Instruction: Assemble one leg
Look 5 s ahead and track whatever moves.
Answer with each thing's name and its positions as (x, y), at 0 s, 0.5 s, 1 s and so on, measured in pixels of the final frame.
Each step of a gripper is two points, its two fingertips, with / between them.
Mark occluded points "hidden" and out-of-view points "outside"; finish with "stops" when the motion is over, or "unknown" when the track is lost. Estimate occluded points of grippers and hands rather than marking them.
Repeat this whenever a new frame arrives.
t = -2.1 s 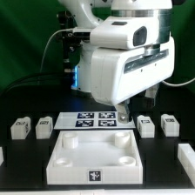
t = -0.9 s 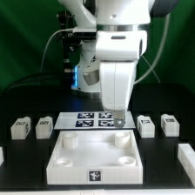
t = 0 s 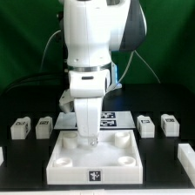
white square tabletop: (95, 156) (95, 156) (93, 158) (107, 164) (129, 169) (143, 170) stops
gripper: (93, 145)/(94, 132) (93, 143)/(94, 137) (94, 141)/(94, 139) (94, 141)/(94, 139) (124, 151)/(124, 150) (135, 152)/(135, 151) (135, 155)/(133, 148) (136, 160)/(132, 144) (135, 155)/(133, 140) (161, 123)/(178, 114) (161, 122)/(189, 116)

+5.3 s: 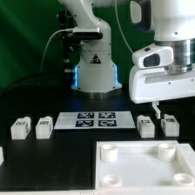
white table leg with tags: (170, 125) (170, 125) (170, 125) (170, 125) (171, 125) (172, 123) (173, 113) (173, 103) (176, 93) (181, 84) (180, 89)
gripper: (165, 118)/(193, 114) (165, 121)/(193, 118) (164, 121)/(193, 120) (163, 124)/(190, 122) (162, 125)/(188, 124) (169, 125)/(181, 124) (169, 125)/(181, 124) (167, 101)/(181, 99) (168, 94)/(182, 92) (165, 72)/(183, 69) (169, 73)/(187, 71)

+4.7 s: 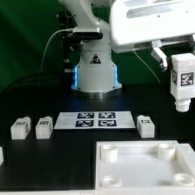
white square tabletop: (143, 170) (143, 170) (143, 170) (143, 170) (142, 170) (139, 168) (140, 170) stops
white table leg with tags: (184, 81) (180, 97) (182, 115) (185, 132) (187, 148) (180, 158) (182, 159) stops
gripper: (171, 69)/(189, 66) (170, 82)/(187, 79) (171, 110)/(190, 108) (178, 125)/outside (178, 134)/outside (169, 145)/(187, 143) (171, 146)/(189, 144) (161, 150)/outside (160, 150)/outside (163, 151)/outside (162, 149)/outside

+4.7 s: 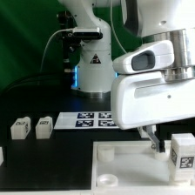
white table leg with tags: (183, 161) (183, 161) (181, 160) (178, 159) (181, 159) (184, 159) (186, 160) (187, 161) (187, 161) (184, 159) (181, 158)
gripper: (163, 151)/outside (161, 151)/outside (157, 162)/outside (169, 160)/(189, 156) (175, 157)/outside (173, 154)/(187, 164) (178, 150)/(183, 162) (175, 142)/outside (163, 149)/outside (161, 150)/outside (172, 149)/(190, 155)

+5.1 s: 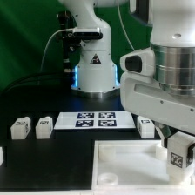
white table leg with tags: (181, 158) (187, 160) stops
gripper: (173, 150)/(190, 157) (187, 150)/(191, 158) (191, 148)/(193, 159) (176, 143)/outside (161, 154)/outside (174, 154)/(193, 158) (176, 151)/(186, 160) (180, 149)/(183, 159) (172, 145)/outside (167, 152)/outside (177, 153)/outside

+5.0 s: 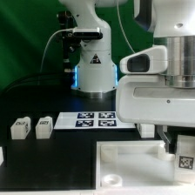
white table leg with tags: (187, 161) (186, 161) (186, 161) (186, 161) (186, 161) (186, 161) (179, 160) (179, 161) (183, 161) (185, 161) (185, 161)
gripper: (177, 153)/outside (173, 150)/(186, 158) (178, 146)/(183, 157) (170, 147)/outside (162, 150)/outside (156, 153)/outside (162, 153)/(192, 154) (169, 152)/(186, 157) (183, 150)/(184, 158) (187, 149)/(180, 157) (177, 147)/(191, 164)

